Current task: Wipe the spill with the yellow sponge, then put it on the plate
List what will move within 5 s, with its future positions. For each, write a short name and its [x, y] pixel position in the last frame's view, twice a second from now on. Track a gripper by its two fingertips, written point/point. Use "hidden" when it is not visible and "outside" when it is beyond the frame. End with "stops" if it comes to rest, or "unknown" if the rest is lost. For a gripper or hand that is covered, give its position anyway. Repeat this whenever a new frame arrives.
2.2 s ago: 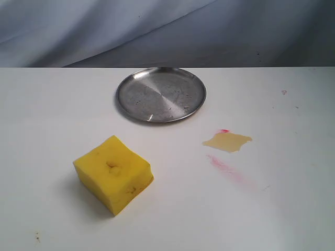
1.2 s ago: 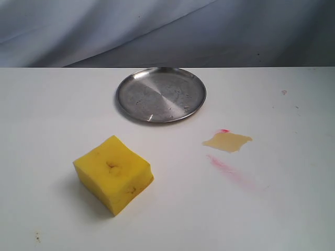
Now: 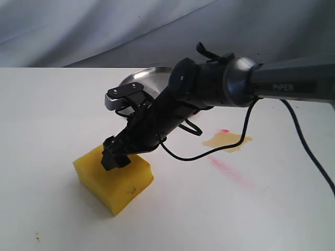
yellow sponge: [114, 174] [115, 175] [153, 166] [227, 146] [260, 141] [209, 156] [160, 174] [149, 181] [163, 174] [241, 139] [257, 131]
robot's right gripper: [103, 165]/[133, 148] [111, 175]/[129, 166] [138, 161]/[142, 159] [244, 146]/[248, 145] [266, 135]/[271, 135] [226, 139]/[230, 138] [160, 175]/[164, 172] [145, 181]/[148, 178] [159, 175]/[163, 172] [244, 140]/[248, 139] [272, 134]/[276, 133]

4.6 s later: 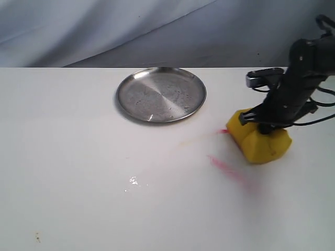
yellow sponge: [259, 136] [257, 130] [175, 157] [128, 202] [199, 149] [200, 169] [202, 189] [181, 184] [173, 160] [255, 138] [202, 138]
robot's right gripper: [262, 137]/[266, 136] [257, 131]/[261, 130] [177, 153]/[180, 151] [130, 197]/[134, 194] [206, 155]/[209, 153] [285, 152]/[289, 151] [252, 177]/[255, 175] [135, 199]/[138, 196] [186, 151]/[189, 150] [261, 143]/[264, 143] [209, 148]/[212, 147]

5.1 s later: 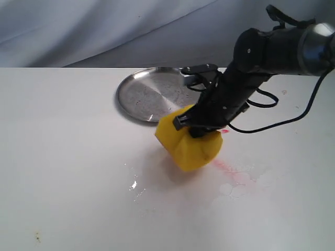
yellow sponge: [188, 138] [156, 79] [158, 83] [166, 97] stops
robot's right gripper: [192, 136]/[196, 135] [161, 79]/[164, 79] [163, 80]/[166, 80] [156, 80]/[178, 86] [179, 78]/[179, 78] [200, 104]/[200, 104] [259, 153]/[259, 153] outside outside stops

